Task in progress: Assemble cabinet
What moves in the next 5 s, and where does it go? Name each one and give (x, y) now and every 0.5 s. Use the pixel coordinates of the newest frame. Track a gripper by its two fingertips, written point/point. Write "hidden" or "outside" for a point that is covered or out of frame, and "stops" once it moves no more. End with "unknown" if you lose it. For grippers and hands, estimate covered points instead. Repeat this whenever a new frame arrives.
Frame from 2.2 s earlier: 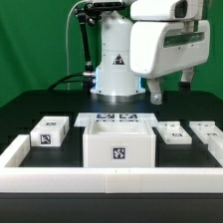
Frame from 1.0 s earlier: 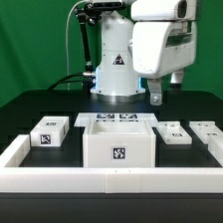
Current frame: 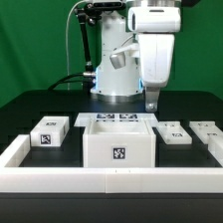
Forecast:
white cabinet body: (119, 144) (119, 144) (119, 144) (119, 144) (119, 144) (119, 144) (118, 144) (116, 143) (122, 148) (130, 153) (151, 153)
gripper: (151, 109)/(147, 100) (143, 111)/(144, 100) (138, 117)/(135, 104) (133, 122)/(129, 109) (128, 134)/(126, 118) (128, 134)/(128, 123) (128, 129)/(128, 128) (128, 129)/(128, 128) (132, 135)/(132, 134) (138, 139)/(138, 138) (165, 140)/(164, 139)

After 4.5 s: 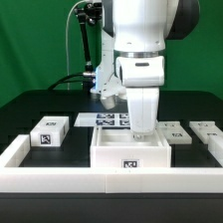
white cabinet body: (130, 153) (151, 153) (171, 154) (181, 154) (191, 154) stops
gripper: (138, 139)/(138, 138) (165, 140)/(164, 139) (172, 141)/(171, 140) (195, 141)/(194, 140) (196, 143)/(192, 137) (199, 150)/(188, 132) (198, 142)/(188, 125) (200, 113)/(190, 102) (202, 107)/(193, 97) (211, 119)/(201, 108) (215, 133)/(205, 121)

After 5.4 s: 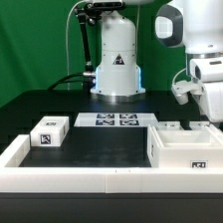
white cabinet door: (208, 133) (209, 134) (209, 134) (201, 127) (192, 121) (188, 118) (191, 119) (192, 120) (193, 121) (194, 123) (196, 127)
gripper: (215, 134)/(206, 122) (208, 130)/(207, 129) (208, 130)/(208, 129) (206, 114)/(205, 113) (185, 112)/(184, 111) (186, 113)/(186, 112) (189, 114)/(189, 113) (190, 115)/(189, 114) (190, 116)/(190, 115) (191, 118)/(190, 117) (191, 120)/(190, 119)

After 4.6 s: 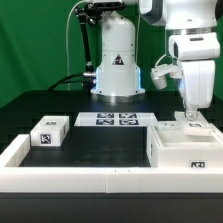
white cabinet door: (194, 124) (197, 128) (199, 131) (200, 134) (202, 137) stops
gripper: (191, 119)/(191, 118) (191, 120)/(190, 119) (197, 129)/(196, 127) (198, 133)/(198, 131) (199, 135)/(196, 130) (202, 141)/(194, 125) (193, 110)/(185, 100) (186, 104)/(180, 96) (182, 112)/(177, 103) (178, 119)/(174, 109) (176, 127)/(172, 115)

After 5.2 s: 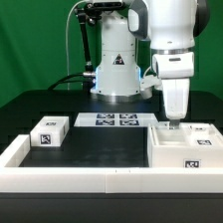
white cabinet door: (174, 133) (174, 133) (174, 132) (173, 125) (168, 116) (166, 117) (167, 119) (167, 120) (166, 121) (168, 124) (170, 127)
gripper: (175, 130)/(171, 117) (174, 131)/(172, 122) (173, 127)/(173, 126) (171, 118)/(171, 117) (169, 110)/(169, 109) (165, 110)/(165, 109) (167, 113)/(167, 112) (165, 114)/(165, 113) (164, 114)/(164, 113) (166, 119)/(165, 118) (166, 119)/(165, 118)

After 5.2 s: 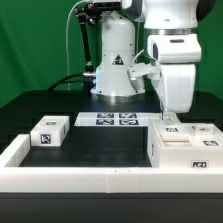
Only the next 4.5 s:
white cabinet door: (170, 128) (174, 135) (176, 138) stops
gripper: (168, 122)/(167, 121) (173, 134)/(172, 132) (174, 137)/(171, 131) (178, 144)/(168, 127) (178, 144)/(167, 126) (171, 124)/(167, 110) (167, 122)/(170, 108) (156, 117)/(181, 109) (156, 116)/(196, 110) (159, 118)/(201, 115)

